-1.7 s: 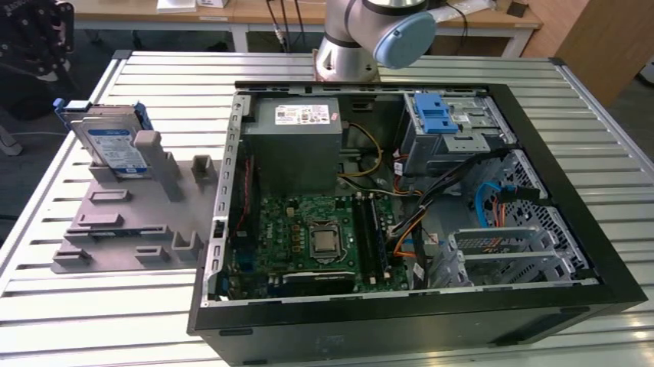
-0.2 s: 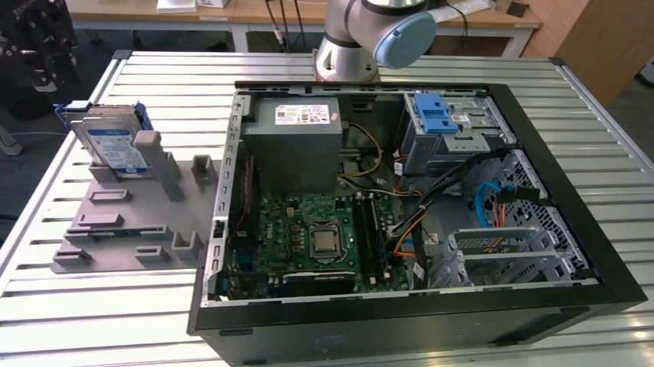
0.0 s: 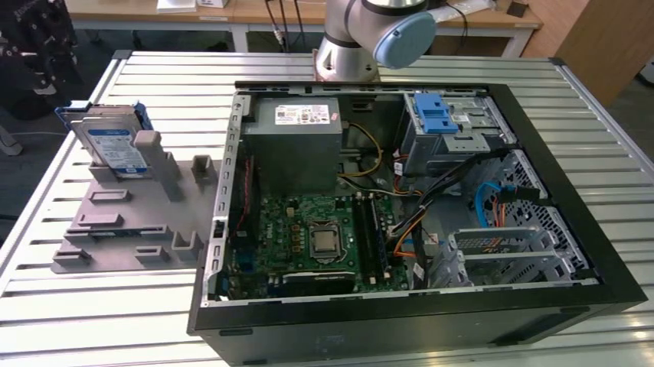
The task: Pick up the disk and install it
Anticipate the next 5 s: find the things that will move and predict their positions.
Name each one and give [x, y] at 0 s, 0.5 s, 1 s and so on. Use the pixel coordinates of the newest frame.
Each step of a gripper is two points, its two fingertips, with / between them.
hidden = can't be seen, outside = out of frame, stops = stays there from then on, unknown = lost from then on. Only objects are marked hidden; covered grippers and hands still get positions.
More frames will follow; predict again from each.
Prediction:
gripper: [80, 91]/[69, 108] [81, 93]/[70, 113] [83, 96]/[72, 116] [84, 96]/[73, 116] [84, 96]/[73, 116] [83, 98]/[73, 118] [86, 98]/[75, 117] [86, 100]/[75, 120] [88, 103]/[77, 123] [89, 105]/[78, 125] [90, 108]/[80, 127]

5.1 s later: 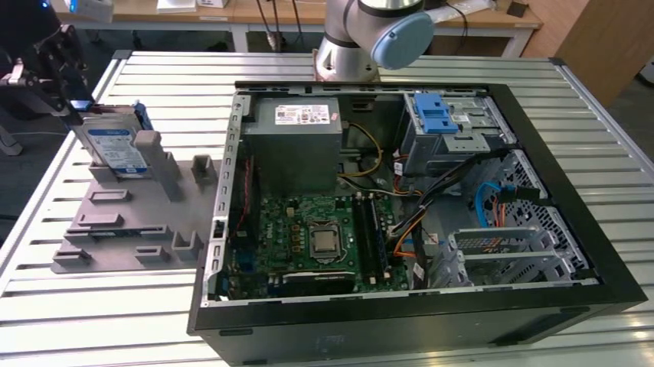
gripper: [91, 108]/[80, 128] [92, 110]/[81, 130] [93, 112]/[82, 132] [94, 114]/[84, 133] [95, 115]/[85, 135] [96, 117]/[86, 137] [97, 119]/[88, 139] stops

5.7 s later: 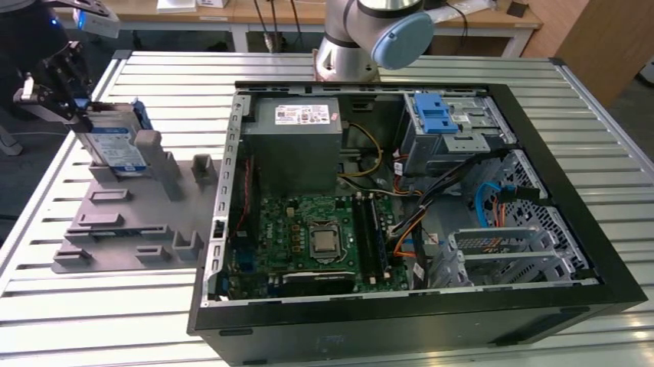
hard drive in blue caddy: [111, 138] [110, 136] [109, 135] [108, 132] [107, 130] [106, 127] [105, 125] [104, 123] [102, 121] [99, 116] [97, 113]
gripper: [95, 122]/[88, 134] [94, 121]/[87, 133] [93, 118]/[86, 131] [91, 116]/[85, 128] [90, 113]/[83, 126] [88, 110]/[81, 123] [86, 108]/[79, 120] [85, 106]/[78, 119] [83, 104]/[76, 116] [80, 99]/[73, 111] [78, 94]/[70, 107]

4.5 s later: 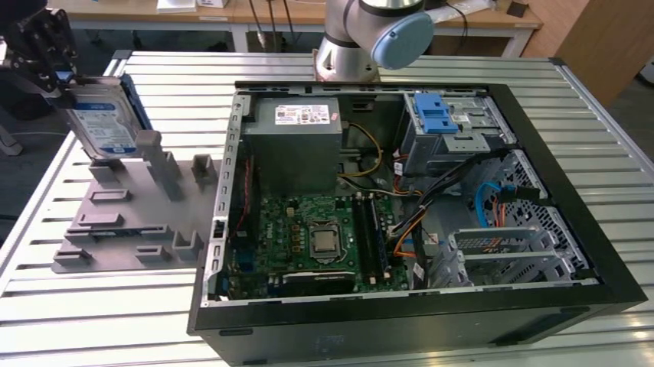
hard drive in blue caddy: [99, 116] [97, 113] [95, 109] [94, 105] [91, 99] [89, 94] [87, 92] [85, 86] [81, 77] [77, 68] [73, 60]
gripper: [80, 99]/[73, 111] [78, 94]/[70, 107] [77, 91]/[69, 103] [73, 85]/[65, 97] [70, 79]/[62, 91] [68, 75]/[60, 87] [67, 72]/[58, 84] [64, 68]/[55, 81] [61, 63]/[52, 75] [57, 56]/[48, 68] [51, 46]/[42, 59]

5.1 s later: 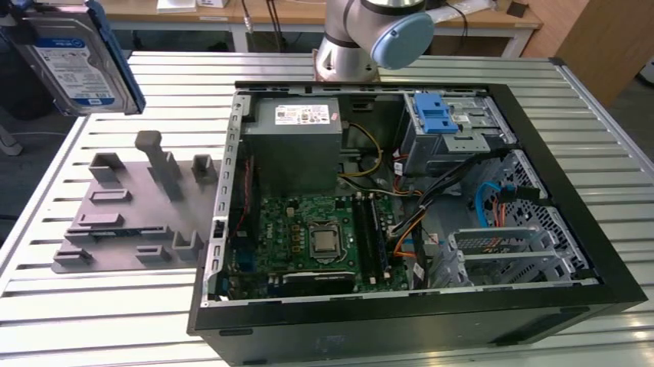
hard drive in blue caddy: [73, 58] [68, 51] [64, 43] [60, 36] [56, 29] [53, 30] [50, 32] [47, 34] [50, 35] [54, 37] [56, 39]
gripper: [48, 41]/[38, 53] [38, 24]/[27, 36] [30, 11]/[19, 23] [24, 2]/[13, 14] outside/[10, 10] outside/[8, 11] [16, 4]/[3, 16] [13, 7]/outside [18, 8]/[5, 21] [25, 9]/[13, 22] [24, 11]/[11, 24]

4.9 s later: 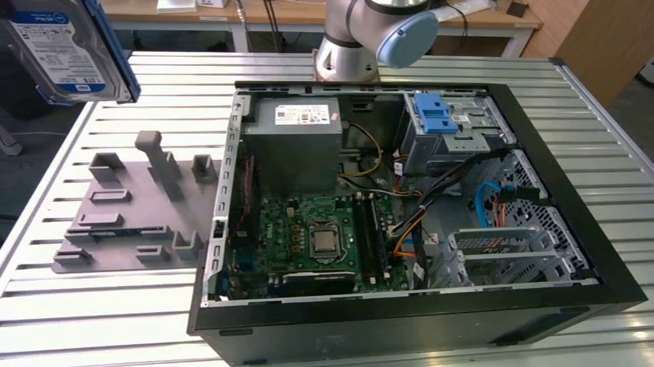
hard drive in blue caddy: [56, 39] [53, 42] [51, 46] [49, 50] [53, 51] [58, 52] [64, 52] [72, 53] [80, 53] [88, 54] [94, 54]
gripper: [24, 11]/[11, 23] [21, 13]/[9, 26] [18, 17]/[4, 30] [16, 21]/[2, 34] [19, 22]/[5, 35] [26, 23]/[13, 36] [33, 24]/[19, 37] [42, 25]/[29, 38] [52, 25]/[39, 39] [60, 26]/[48, 39] [64, 24]/[52, 37]

